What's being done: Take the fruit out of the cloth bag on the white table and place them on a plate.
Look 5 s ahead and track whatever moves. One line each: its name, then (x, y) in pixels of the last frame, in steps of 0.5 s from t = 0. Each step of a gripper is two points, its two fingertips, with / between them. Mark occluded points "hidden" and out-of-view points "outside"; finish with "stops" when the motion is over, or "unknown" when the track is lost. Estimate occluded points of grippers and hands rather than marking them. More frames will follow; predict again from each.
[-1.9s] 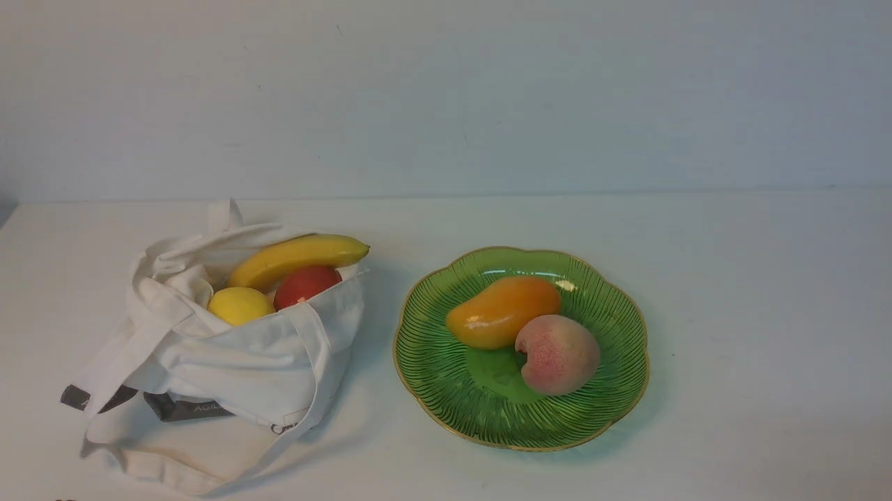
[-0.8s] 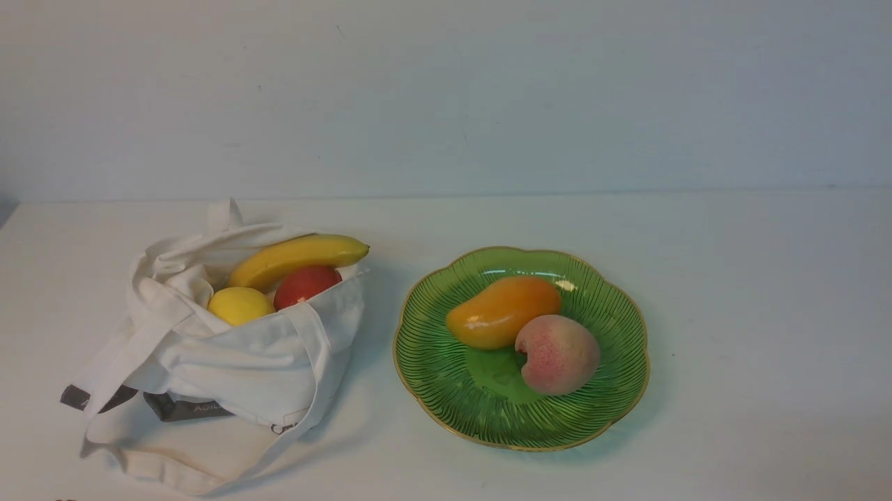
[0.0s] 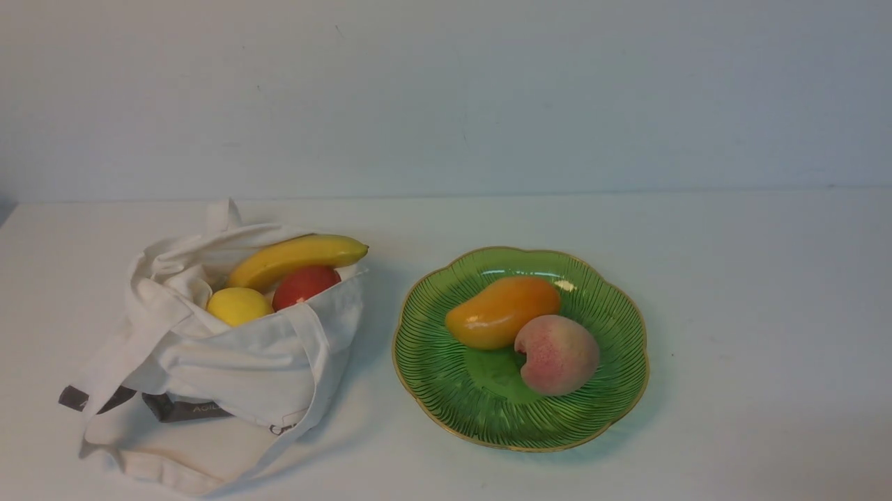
yellow banana: (295, 257) (295, 257) (295, 257) (295, 257) (295, 257) (295, 257) (295, 257) (293, 260) (284, 269) (259, 257) (252, 245)
white cloth bag: (230, 345) (230, 345) (230, 345) (230, 345) (230, 345) (230, 343) (230, 342) (230, 342) (230, 360) (244, 370) (247, 373)
yellow lemon: (241, 310) (241, 310) (241, 310) (241, 310) (241, 310) (240, 309) (240, 308) (240, 308) (243, 324) (262, 331) (270, 332)
red apple: (308, 292) (308, 292) (308, 292) (308, 292) (308, 292) (308, 292) (308, 292) (308, 292) (304, 298) (319, 305) (320, 313)
robot's left gripper: outside (97, 293)/(97, 293) (240, 252)/(240, 252) (297, 253)/(297, 253) (296, 240)/(318, 258) (294, 225)/(328, 259) (326, 206)/(355, 249) (344, 221)/(369, 264) (344, 239)/(353, 258) (330, 208)/(340, 228) (321, 164)/(333, 187)

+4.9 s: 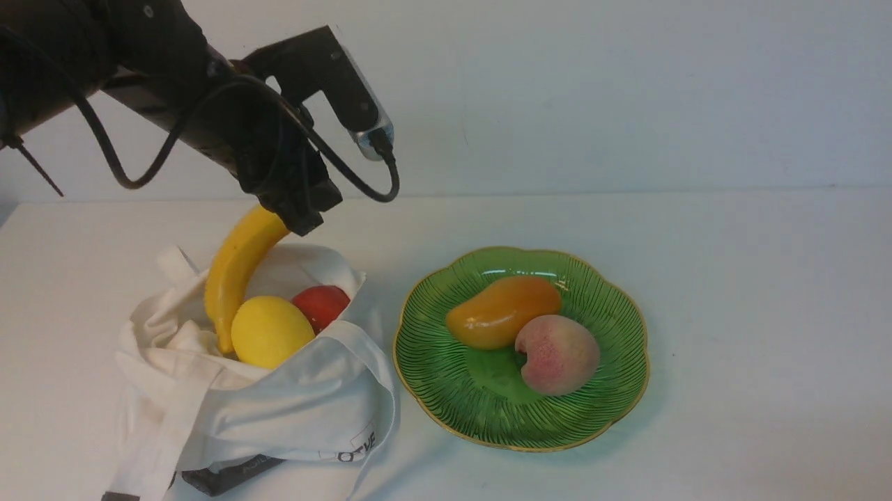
yellow banana: (249, 252) (260, 217) (381, 229) (459, 270) (457, 295) (457, 329) (457, 347) stops
orange mango: (503, 312) (503, 312) (503, 312) (503, 312) (512, 310) (522, 308) stops
robot's left gripper: (320, 179)/(331, 202) (327, 109)/(341, 133) (462, 116)/(476, 145) (540, 198)/(553, 223) (534, 235)/(545, 258) (526, 220)/(557, 268) (516, 136)/(539, 161) (249, 53)/(249, 53) (77, 317)/(77, 317) outside outside

